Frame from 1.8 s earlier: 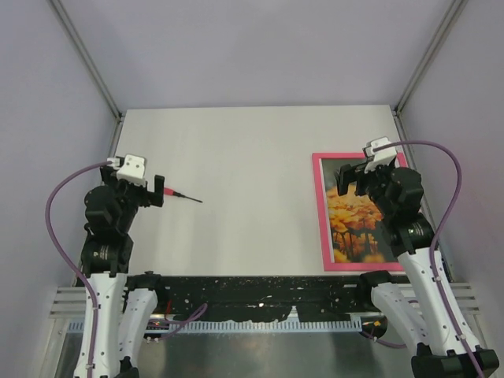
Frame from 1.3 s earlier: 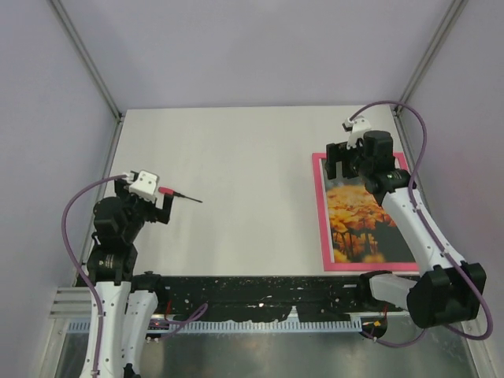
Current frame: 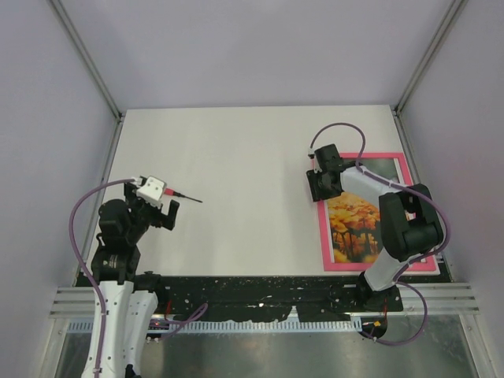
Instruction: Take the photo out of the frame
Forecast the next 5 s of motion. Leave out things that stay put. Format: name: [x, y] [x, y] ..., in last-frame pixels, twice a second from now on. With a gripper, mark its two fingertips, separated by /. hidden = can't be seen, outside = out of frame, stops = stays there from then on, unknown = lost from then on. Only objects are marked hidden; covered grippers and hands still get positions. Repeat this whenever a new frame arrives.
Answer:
pink picture frame: [368, 209] [362, 208] [357, 207] [348, 201] [341, 196] [339, 195] [335, 196] [335, 197] [336, 195] [337, 195] [339, 192]
robot's left gripper: [150, 190]/[178, 203] [151, 190]/[179, 203] [153, 189]/[181, 203] [192, 165]/[214, 180] [238, 155]/[258, 158] [261, 160]/[277, 155] [275, 167]/[289, 159] [276, 171]/[283, 166] [277, 169]/[282, 164] [277, 167]/[283, 162] [277, 163]/[283, 158]
robot's right gripper: [315, 200]/[325, 198] [316, 201]/[323, 199] [310, 200]/[315, 199] [296, 196]/[301, 196] [292, 192]/[297, 191] [289, 193]/[294, 192] [286, 198]/[290, 196] [288, 202]/[292, 200] [284, 198]/[300, 187] [288, 201]/[305, 183] [292, 194]/[306, 176]

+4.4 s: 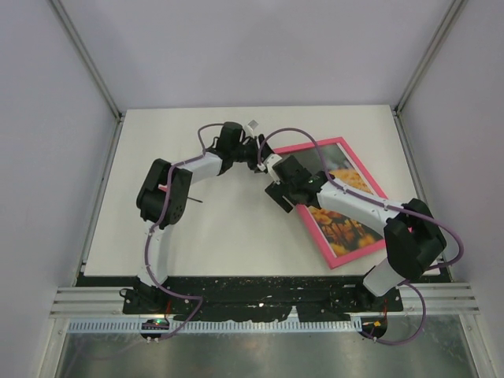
pink picture frame: [336, 195] [339, 192] [341, 189] [342, 186] [338, 179] [328, 167] [323, 157] [335, 152] [330, 170] [323, 182] [319, 185]
robot's left gripper: [277, 167]/[283, 162] [277, 163]/[283, 158] [276, 157]/[282, 152] [272, 154]/[279, 148] [197, 133]/[213, 126] [141, 172]/[169, 176] [138, 207]/[168, 212] stops
robot's right gripper: [288, 201]/[304, 184] [292, 194]/[306, 176] [297, 188]/[304, 178] [301, 182]/[306, 175] [300, 173]/[305, 167] [288, 156]/[294, 150] [288, 130]/[296, 127] [331, 109]/[338, 109] [362, 132]/[368, 134] [358, 160]/[362, 163] [352, 163]/[355, 166]

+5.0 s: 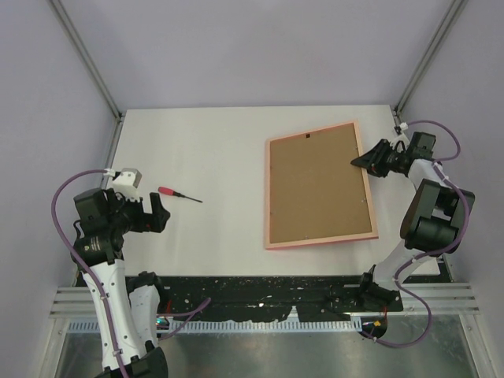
pink picture frame: [319, 185] [310, 186] [299, 188] [290, 189] [287, 187] [287, 187] [287, 187] [286, 187] stops
robot's right gripper: [352, 163]/[355, 166] [344, 168]/[347, 171] [329, 172]/[331, 175] [323, 170]/[326, 174] [318, 168]/[321, 171] [319, 168]/[322, 171] [319, 167]/[322, 171] [317, 168]/[321, 172] [318, 168]/[329, 175] [340, 173]/[361, 173] [342, 182]/[364, 179]

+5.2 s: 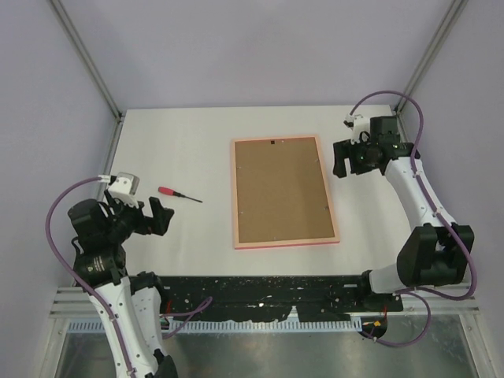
red-handled screwdriver: [179, 195] [179, 195] [179, 195] [178, 195] [178, 197] [177, 198] [177, 198] [177, 198] [177, 198] [184, 198] [203, 202]
robot's left gripper: [144, 203]/[172, 209] [143, 205]/[172, 213] [140, 204]/[170, 210] [124, 196]/[154, 195] [123, 196]/[153, 196] [126, 196]/[156, 197] [126, 197]/[157, 198] [129, 197]/[159, 199] [132, 199]/[162, 202] [132, 200]/[162, 202] [135, 200]/[166, 204]
robot's right gripper: [334, 172]/[355, 166] [299, 172]/[316, 157] [241, 177]/[252, 160] [193, 181]/[201, 162] [186, 195]/[192, 176] [171, 198]/[176, 178] [171, 202]/[177, 184] [176, 207]/[180, 190] [181, 205]/[183, 198] [190, 201]/[190, 200] [208, 206]/[208, 205]

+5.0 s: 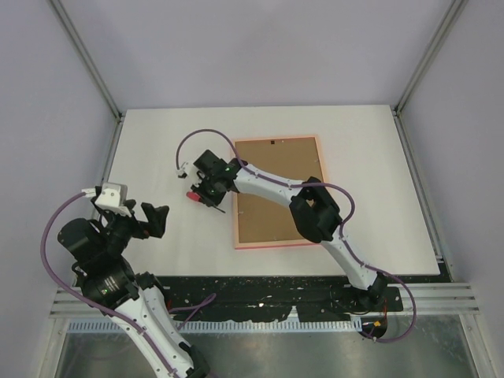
red-handled screwdriver: [205, 202] [241, 198] [292, 194] [298, 201] [299, 201] [299, 201] [300, 201] [300, 201] [293, 189] [294, 152] [304, 136]
robot's left gripper: [135, 200]/[166, 204] [137, 201]/[168, 206] [140, 201]/[171, 208] [141, 202]/[172, 209] [140, 202]/[171, 209] [140, 202]/[171, 209] [140, 202]/[171, 209] [140, 202]/[171, 209] [143, 202]/[173, 210] [143, 179]/[172, 192] [201, 146]/[223, 165]
robot's right gripper: [208, 205]/[209, 204] [244, 200]/[245, 199] [294, 196]/[295, 195] [301, 204]/[302, 203] [292, 204]/[302, 197] [283, 191]/[294, 185] [286, 193]/[296, 188] [289, 196]/[296, 192] [288, 191]/[292, 189] [283, 126]/[288, 124] [309, 136]/[313, 134]

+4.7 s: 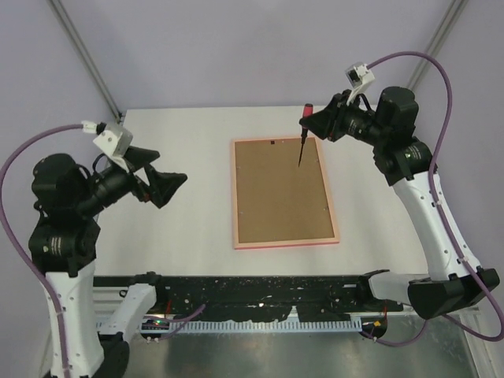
red-handled screwdriver: [304, 133] [305, 139] [305, 145] [301, 150] [299, 152] [301, 152] [302, 161] [302, 175] [301, 187] [299, 190] [298, 191]
robot's left gripper: [160, 152]/[187, 171] [232, 161]/[248, 185] [258, 171]/[267, 195] [272, 174]/[278, 194] [282, 174]/[287, 187] [294, 176]/[298, 184] [295, 175]/[296, 176] [293, 184]/[293, 184] [283, 206]/[283, 206] [283, 208]/[283, 209] [282, 210]/[282, 210]
robot's right gripper: [302, 121]/[306, 119] [324, 138]/[328, 136] [311, 136]/[314, 134] [305, 136]/[306, 135] [304, 137]/[304, 136] [306, 137]/[307, 138] [310, 140]/[312, 142] [303, 147]/[313, 142] [303, 192]/[307, 171] [293, 205]/[293, 185] [289, 196]/[289, 190]

